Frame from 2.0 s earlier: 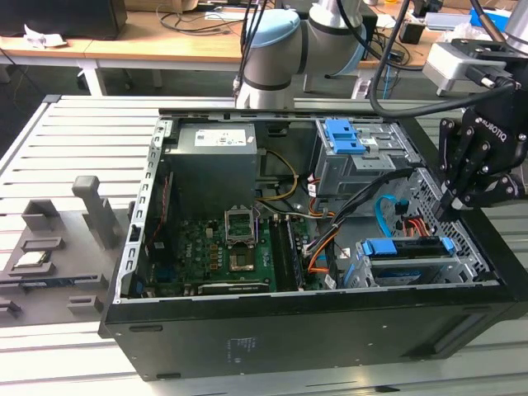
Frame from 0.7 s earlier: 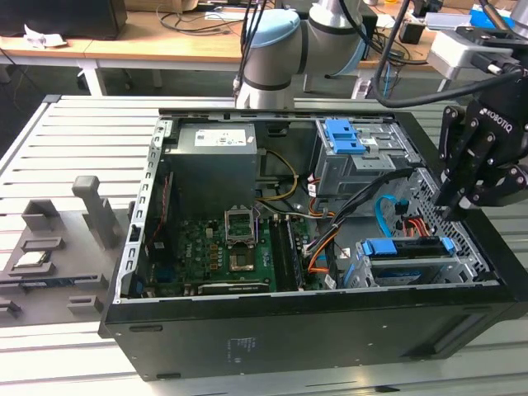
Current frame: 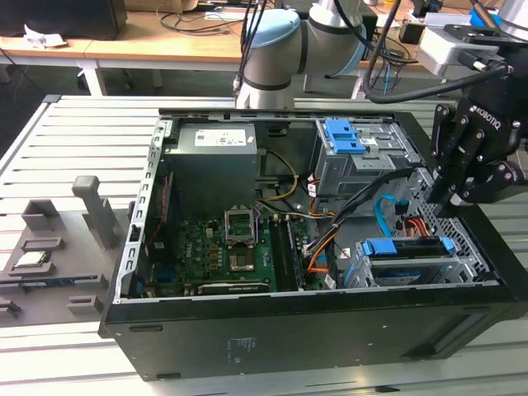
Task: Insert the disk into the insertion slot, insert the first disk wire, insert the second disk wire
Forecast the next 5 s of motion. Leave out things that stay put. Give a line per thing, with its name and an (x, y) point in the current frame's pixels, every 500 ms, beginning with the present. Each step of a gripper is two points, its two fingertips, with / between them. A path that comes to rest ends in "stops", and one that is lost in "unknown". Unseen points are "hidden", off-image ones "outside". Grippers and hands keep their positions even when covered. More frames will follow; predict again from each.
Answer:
black Robotiq gripper: (428, 200)/(441, 217) (414, 197)/(426, 213) (403, 197)/(415, 211) (399, 201)/(409, 213) (394, 204)/(403, 215) (390, 208)/(397, 216) (388, 211)/(395, 219) (388, 214)/(396, 222) (389, 217)/(396, 224) (389, 220)/(397, 227) (390, 224)/(398, 231)

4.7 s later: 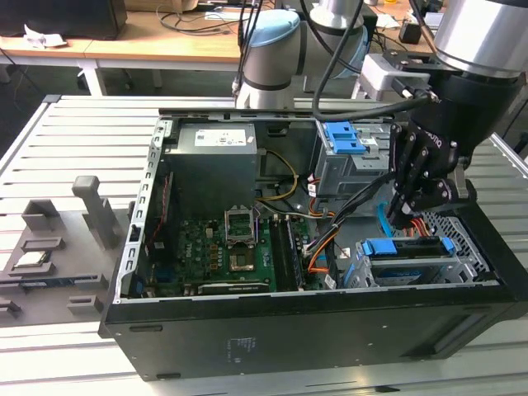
black Robotiq gripper: (389, 221)/(397, 229) (391, 226)/(398, 233) (392, 230)/(399, 238) (394, 232)/(402, 239) (396, 234)/(404, 241) (399, 236)/(406, 243) (401, 238)/(408, 245) (401, 239)/(408, 246) (401, 238)/(409, 246) (403, 234)/(411, 242) (405, 230)/(413, 238)

